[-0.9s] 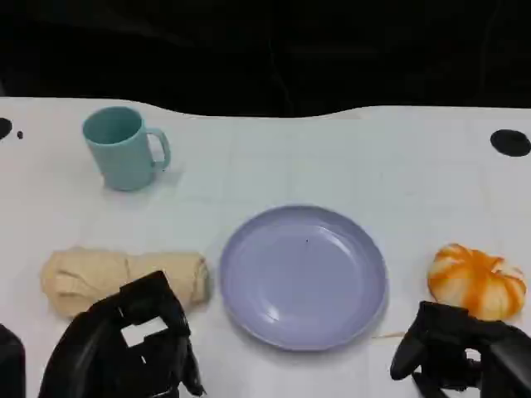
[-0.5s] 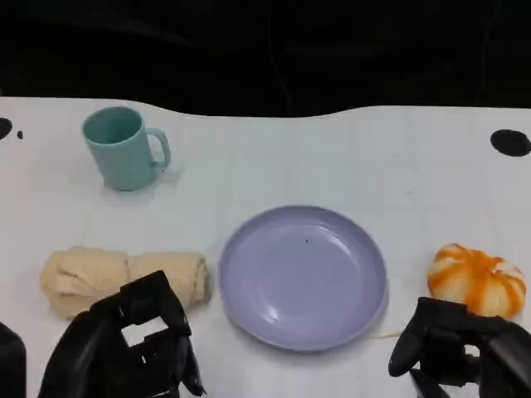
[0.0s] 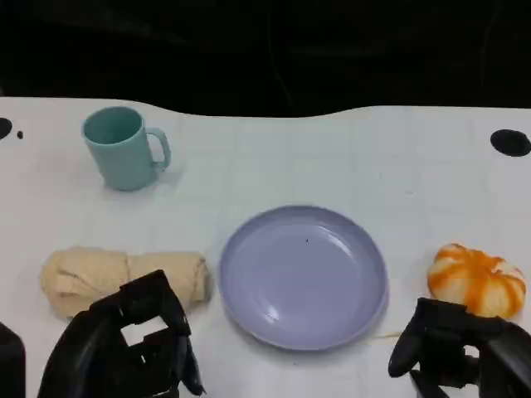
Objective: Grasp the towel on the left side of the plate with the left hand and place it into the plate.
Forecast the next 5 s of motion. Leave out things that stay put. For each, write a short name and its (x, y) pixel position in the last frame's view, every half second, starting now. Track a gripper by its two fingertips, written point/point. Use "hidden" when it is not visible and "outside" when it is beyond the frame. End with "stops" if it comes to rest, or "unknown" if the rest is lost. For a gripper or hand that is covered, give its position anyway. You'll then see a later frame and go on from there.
rolled beige towel: (124, 282) (124, 282) (124, 282) (124, 282) (124, 282) (120, 281) (116, 269) (115, 251) (181, 230) (252, 226) (287, 250)
left black robot gripper: (183, 340)/(187, 333) (178, 318)/(196, 308) (192, 303)/(184, 218) (154, 323)/(160, 201) (140, 314)/(161, 215) (131, 307)/(159, 235) (131, 294)/(156, 236) (134, 276)/(154, 220) (197, 258)/(218, 201) (265, 256)/(288, 200) (299, 279)/(324, 225)
right black robot gripper: (412, 371)/(393, 375) (412, 371)/(393, 375) (407, 376)/(389, 378) (404, 375)/(386, 378) (404, 376)/(386, 379) (405, 378)/(387, 381) (402, 378)/(384, 381) (398, 377)/(379, 380) (397, 378)/(377, 380) (399, 381)/(380, 382) (401, 384)/(384, 385)

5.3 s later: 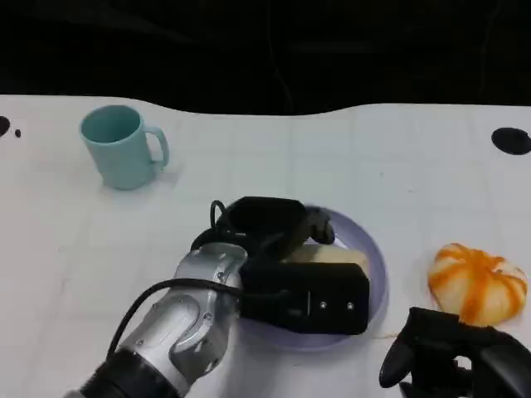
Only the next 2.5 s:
left black robot gripper: (305, 295)/(331, 240) (295, 275)/(337, 191) (271, 266)/(308, 182) (234, 282)/(260, 237) (190, 308)/(215, 302) (185, 327)/(201, 322)
right black robot gripper: (401, 383)/(383, 385) (401, 385)/(384, 387) (401, 382)/(383, 384) (400, 378)/(383, 379) (401, 371)/(384, 373) (402, 370)/(386, 372)

